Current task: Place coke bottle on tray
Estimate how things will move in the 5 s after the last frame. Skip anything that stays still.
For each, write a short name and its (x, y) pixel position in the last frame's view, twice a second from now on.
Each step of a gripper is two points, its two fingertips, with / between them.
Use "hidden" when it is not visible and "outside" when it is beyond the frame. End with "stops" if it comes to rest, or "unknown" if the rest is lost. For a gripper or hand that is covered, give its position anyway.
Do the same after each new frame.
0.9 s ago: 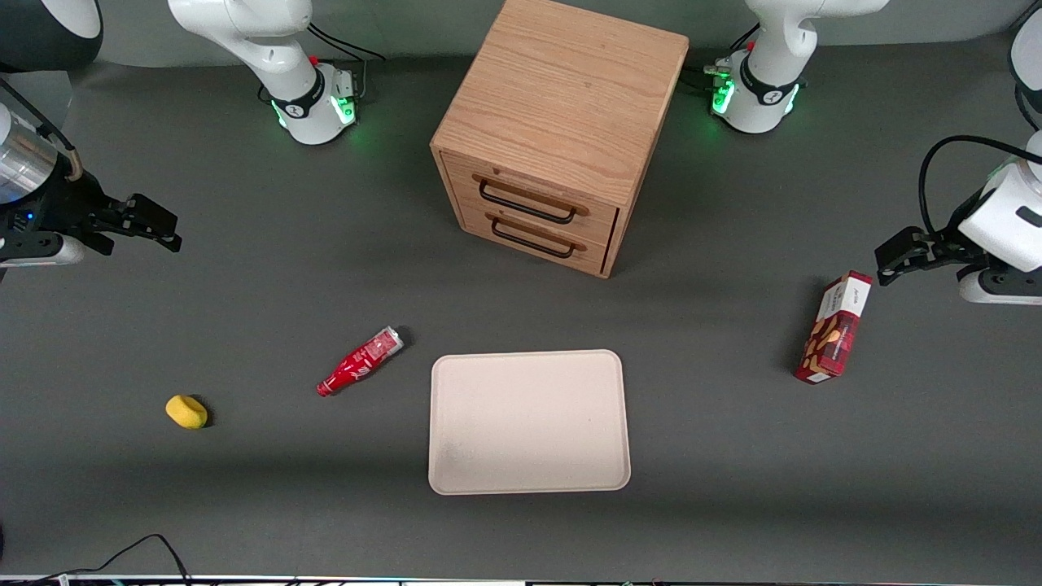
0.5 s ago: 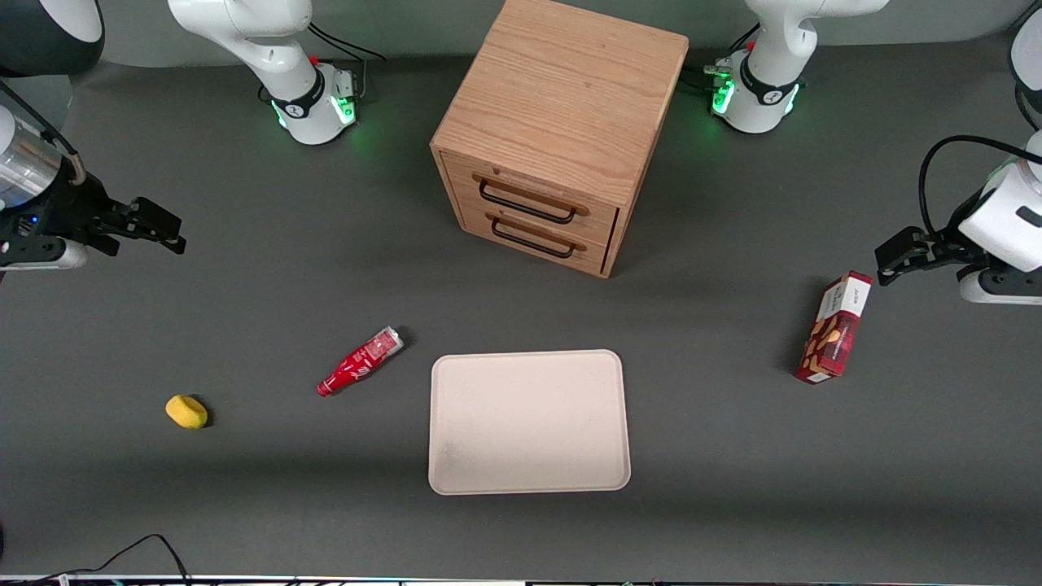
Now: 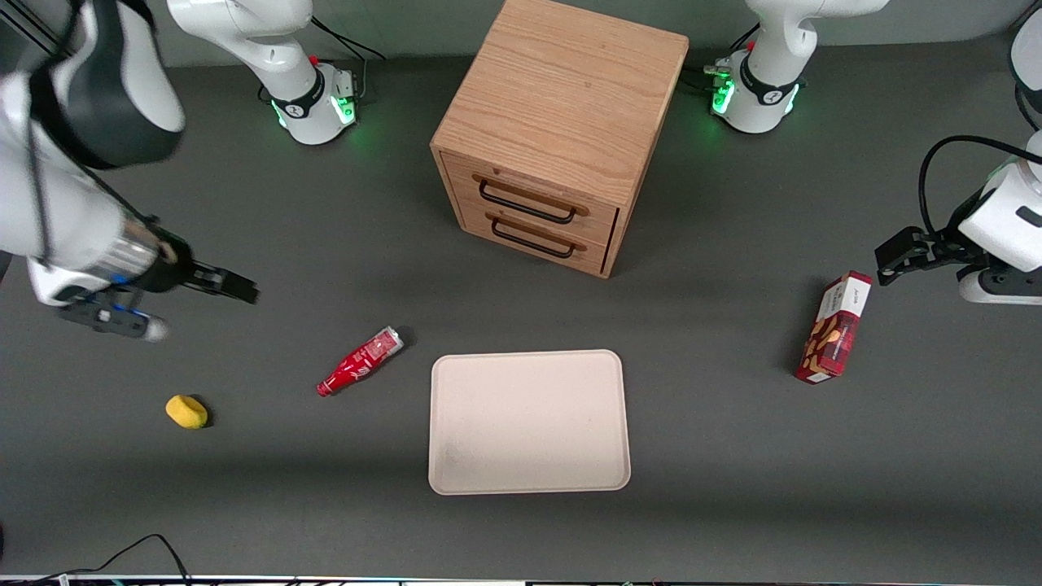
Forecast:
red coke bottle: (361, 361) (361, 361) (361, 361) (361, 361) (361, 361) (365, 375) (370, 388) (401, 394) (433, 400) (445, 407) (451, 410)
gripper: (210, 287)/(259, 300) (304, 306)/(336, 341) (334, 328)/(356, 366) (351, 336)/(370, 372) (358, 344)/(374, 376) (364, 354)/(375, 375) (368, 378)/(386, 398) (420, 406)/(448, 408) (434, 395)/(459, 394) (434, 403)/(458, 402) (427, 409)/(469, 406)

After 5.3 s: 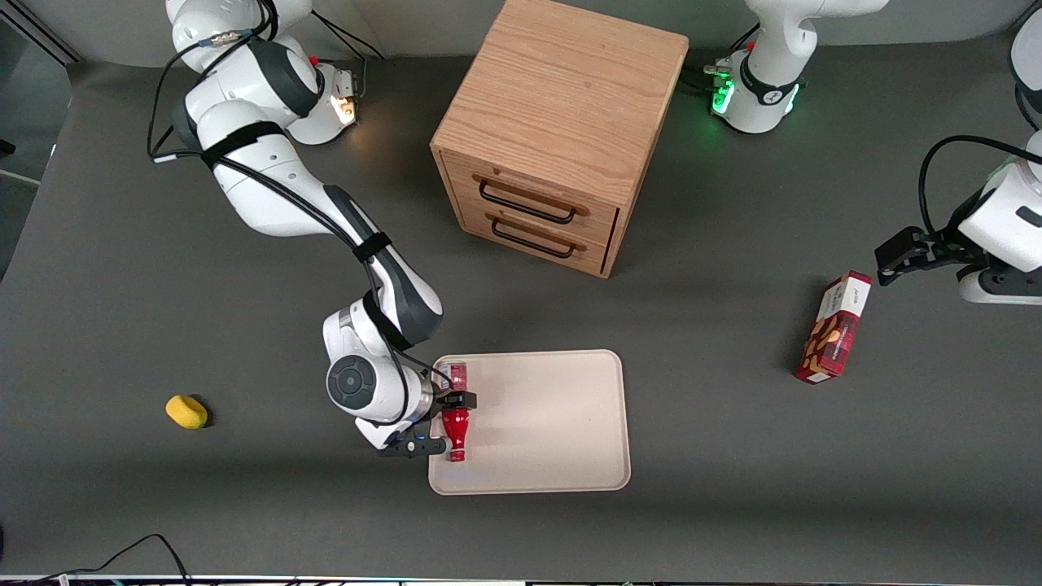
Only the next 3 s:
gripper: (427, 409)/(469, 406) (425, 410)/(467, 408) (424, 415)/(466, 412) (416, 416)/(461, 412) (296, 385)/(351, 385) (171, 302)/(229, 310) (118, 286)/(178, 291)

